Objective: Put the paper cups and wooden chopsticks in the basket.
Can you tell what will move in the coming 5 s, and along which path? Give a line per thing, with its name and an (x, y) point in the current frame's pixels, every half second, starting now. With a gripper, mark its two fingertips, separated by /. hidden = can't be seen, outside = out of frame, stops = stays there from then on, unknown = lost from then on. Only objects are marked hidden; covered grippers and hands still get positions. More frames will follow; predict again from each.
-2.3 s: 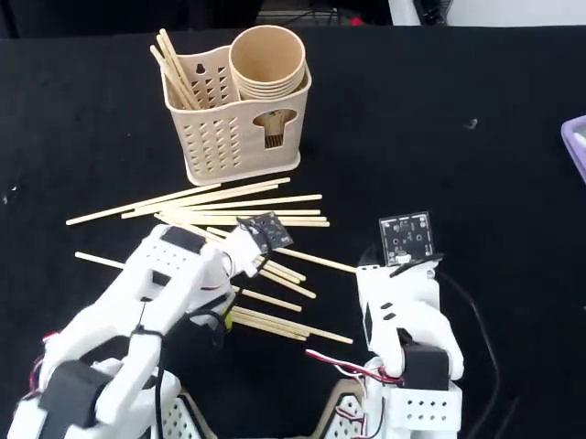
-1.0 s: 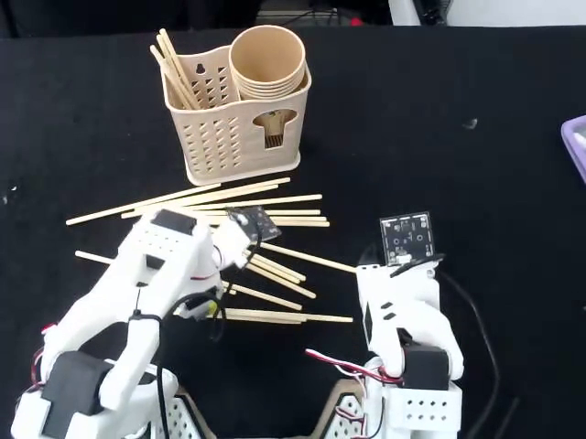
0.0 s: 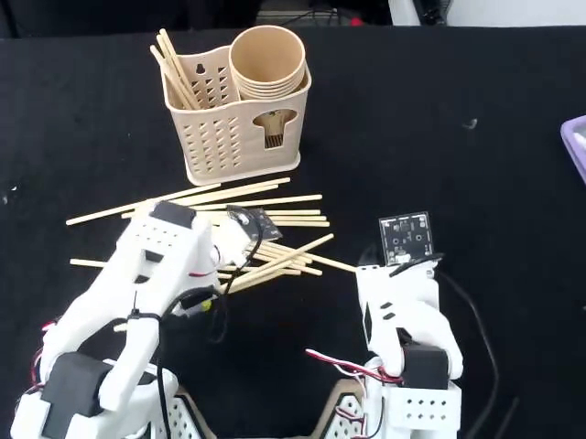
wooden chopstick: (220, 287) (218, 244) (208, 139) (193, 48) (185, 46) (183, 65) (187, 85) stops
wooden chopstick: (200, 300) (204, 252) (202, 150) (193, 59) (188, 53) (184, 71) (186, 92) stops
left gripper: (198, 294)/(206, 307) (195, 255)/(205, 264) (189, 160)/(203, 162) (186, 48)/(201, 47) (178, 40)/(190, 37) (153, 56)/(171, 50) (122, 63)/(149, 55) (108, 143)/(142, 139) (139, 217)/(175, 226) (167, 241)/(195, 260) (171, 251)/(193, 276)

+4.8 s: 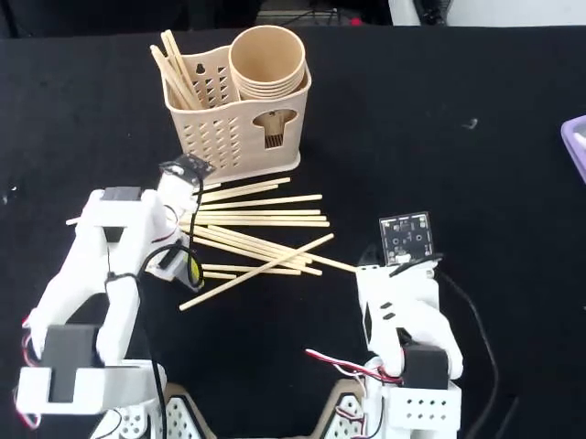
wooden chopstick: (217, 268) (217, 266) (216, 262) (211, 252) (211, 252) (216, 252) (226, 254) (236, 255) (245, 253) (250, 253) (254, 253)
wooden chopstick: (153, 269) (149, 270) (144, 272) (136, 276) (136, 276) (141, 278) (153, 283) (165, 288) (179, 290) stops
wooden chopstick: (285, 251) (285, 249) (286, 239) (288, 217) stops
wooden chopstick: (235, 239) (235, 237) (233, 224) (224, 187) stops
wooden chopstick: (228, 241) (228, 240) (228, 237) (228, 230) stops
wooden chopstick: (242, 252) (242, 250) (241, 244) (240, 231) stops
left gripper: (172, 252)/(196, 277) (170, 250)/(189, 275) (168, 251)/(181, 273) (164, 257)/(177, 278) (161, 257)/(180, 284) (167, 257)/(185, 279) (192, 260)/(205, 278) (216, 263)/(224, 276) (218, 265)/(231, 280) stops

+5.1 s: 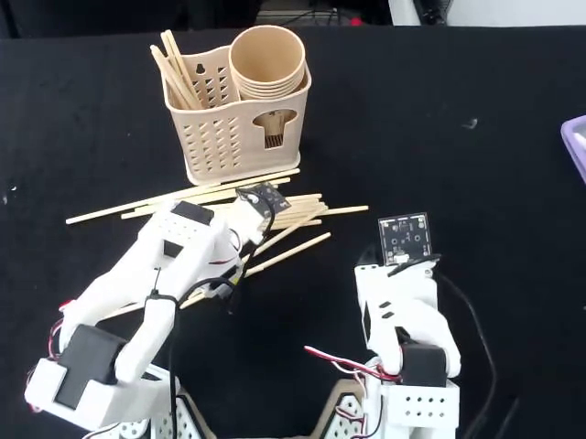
wooden chopstick: (255, 271) (255, 269) (249, 244) (253, 210) (251, 165) (242, 121) (207, 76) (181, 52) (186, 58) (195, 75) (199, 85)
wooden chopstick: (255, 253) (255, 253) (244, 247) (243, 217) (238, 175) (232, 133) (205, 86) (182, 60) (188, 64) (193, 79) (194, 87)
wooden chopstick: (177, 291) (179, 294) (181, 284) (176, 268) (167, 267) (167, 287) stops
left gripper: (218, 262)/(235, 282) (220, 270)/(233, 286) (225, 259)/(233, 269) (219, 232)/(228, 240) (208, 201)/(219, 208) (210, 160)/(223, 165) (196, 98)/(211, 97) (175, 59)/(189, 55) (183, 65)/(196, 61) (183, 72)/(203, 67) (121, 102)/(150, 96)

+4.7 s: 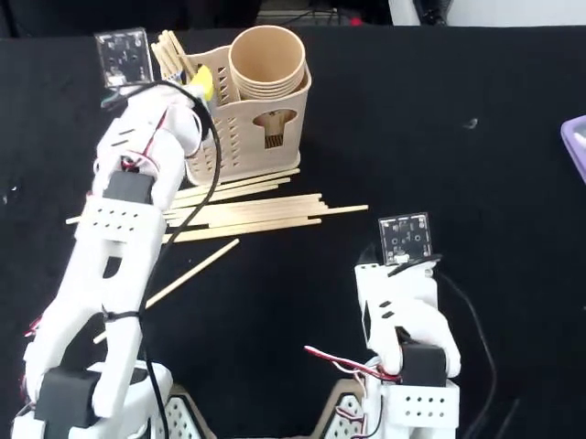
beige plastic basket: (238, 117) (238, 117) (238, 117) (238, 117) (238, 117) (238, 117) (241, 117) (255, 116) stops
stack of paper cups: (268, 77) (268, 77) (268, 77) (268, 77) (268, 77) (268, 77) (271, 76) (286, 73) stops
wooden chopstick: (188, 89) (188, 89) (188, 89) (188, 89) (188, 89) (188, 89) (191, 89) (205, 91) stops
wooden chopstick: (187, 96) (187, 96) (187, 96) (187, 96) (187, 96) (187, 96) (190, 97) (203, 99) stops
wooden chopstick: (199, 84) (199, 86) (199, 86) (199, 86) (199, 86) (199, 86) (201, 86) (215, 88) stops
wooden chopstick: (194, 86) (194, 88) (194, 89) (194, 89) (194, 89) (194, 89) (197, 89) (211, 91) stops
wooden chopstick: (144, 204) (144, 204) (144, 204) (144, 204) (146, 209) (154, 224) (163, 245) (163, 241) (161, 244) (159, 247) (157, 286)
wooden chopstick: (200, 201) (200, 201) (200, 201) (200, 201) (200, 204) (203, 214) (208, 228) (208, 228) (208, 228) (208, 228) (212, 240)
wooden chopstick: (212, 195) (212, 195) (212, 195) (212, 195) (213, 197) (217, 205) (224, 216) (224, 216) (224, 216) (224, 216) (227, 221)
wooden chopstick: (242, 204) (242, 204) (242, 204) (242, 204) (242, 205) (242, 208) (243, 215) stops
wooden chopstick: (239, 209) (239, 209) (239, 209) (239, 209) (239, 210) (240, 213) (242, 219) stops
wooden chopstick: (249, 217) (249, 217) (249, 217) (249, 217) (249, 217) (249, 219) (249, 223) (249, 223) (249, 223) (249, 223) (251, 229)
wooden chopstick: (288, 217) (288, 217) (288, 217) (288, 217) (288, 217) (289, 219) (290, 222) (290, 222) (290, 222) (290, 222) (293, 228)
wooden chopstick: (223, 187) (223, 187) (223, 187) (223, 187) (224, 190) (227, 196) (233, 207) (233, 207) (233, 207) (233, 207) (239, 219)
wooden chopstick: (228, 230) (228, 230) (228, 230) (228, 230) (228, 230) (228, 234) (230, 240) (230, 240) (230, 240) (230, 240) (235, 251)
wooden chopstick: (240, 231) (240, 231) (240, 231) (240, 231) (240, 232) (240, 236) (242, 242) (242, 242) (242, 242) (242, 242) (246, 254)
left gripper: (179, 72)/(205, 66) (83, 122)/(114, 116) (80, 162)/(111, 157) (103, 186)/(133, 181) (117, 196)/(145, 187) (132, 213)/(157, 202) (142, 235)/(160, 233) (174, 229)/(190, 227) (163, 232)/(180, 230) (151, 236)/(170, 232) (162, 251)/(184, 247)

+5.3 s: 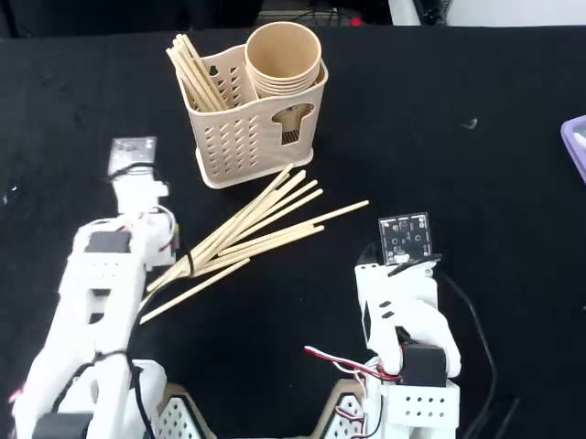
wooden chopstick: (157, 291) (157, 291) (157, 291) (157, 291) (156, 287) (155, 281) (156, 276) (157, 272) (157, 270) (157, 266) (157, 257)
wooden chopstick: (243, 219) (243, 219) (243, 219) (243, 219) (245, 223) (249, 228) (251, 231) stops
wooden chopstick: (241, 223) (241, 223) (241, 223) (241, 223) (244, 227) (250, 233) (254, 236) stops
wooden chopstick: (249, 223) (249, 223) (249, 223) (249, 223) (253, 228) (259, 236) (265, 245) (281, 255) (301, 263) (308, 268) (315, 269)
wooden chopstick: (251, 229) (251, 229) (251, 229) (251, 229) (253, 235) (255, 245) (259, 257) (268, 268) (294, 277) (314, 283) (308, 278)
wooden chopstick: (293, 228) (293, 228) (293, 228) (293, 228) (294, 229) (294, 231) (297, 236) stops
wooden chopstick: (239, 219) (239, 219) (239, 219) (239, 219) (240, 228) (243, 245) (246, 264) (252, 276) (259, 278) (267, 278) (269, 273)
wooden chopstick: (235, 252) (235, 252) (235, 252) (235, 252) (236, 254) (237, 257) (238, 262) stops
wooden chopstick: (246, 254) (246, 254) (246, 254) (246, 254) (247, 256) (248, 258) (252, 265) (261, 273) (277, 278) (289, 281) (290, 277)
left gripper: (146, 245)/(172, 243) (112, 243)/(139, 234) (88, 242)/(114, 230) (78, 243)/(103, 231) stops
right gripper: (373, 244)/(402, 240) (370, 229)/(398, 215) (281, 251)/(305, 222) (229, 271)/(244, 232) (221, 272)/(233, 232) (219, 270)/(229, 237) (226, 273)/(233, 245) (243, 279)/(251, 251) (264, 286)/(272, 258) (277, 291)/(286, 266) (290, 288)/(299, 263)

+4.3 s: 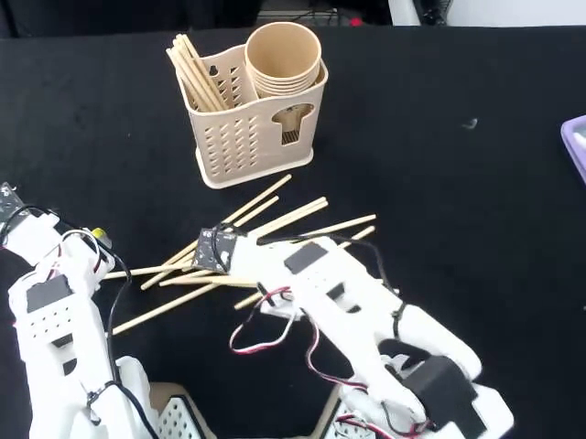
wooden chopstick: (157, 270) (157, 260) (157, 251) (157, 243) (157, 243) (157, 243) (157, 243) (157, 243) (157, 243) stops
wooden chopstick: (305, 267) (312, 269) (320, 270) (328, 275) (337, 293) (337, 289) (335, 309) stops
wooden chopstick: (316, 284) (310, 280) (305, 276) (302, 275) (309, 288) (309, 290) (311, 292) (316, 289) (321, 279) (331, 241) (329, 207)
wooden chopstick: (266, 281) (268, 275) (271, 269) (276, 268) (291, 285) (286, 282) (291, 286) stops
wooden chopstick: (288, 283) (289, 279) (290, 275) (293, 274) (302, 288) (302, 288) (304, 289) (307, 284) (308, 275) (303, 243) (298, 224)
right gripper: (272, 293)/(280, 267) (285, 289)/(294, 264) (297, 286)/(307, 262) (310, 287)/(320, 263) (320, 304)/(331, 279) (322, 303)/(330, 286) (322, 303)/(329, 289) (320, 295)/(326, 284) (317, 280)/(324, 270) (312, 226)/(321, 218) (303, 185)/(315, 179)

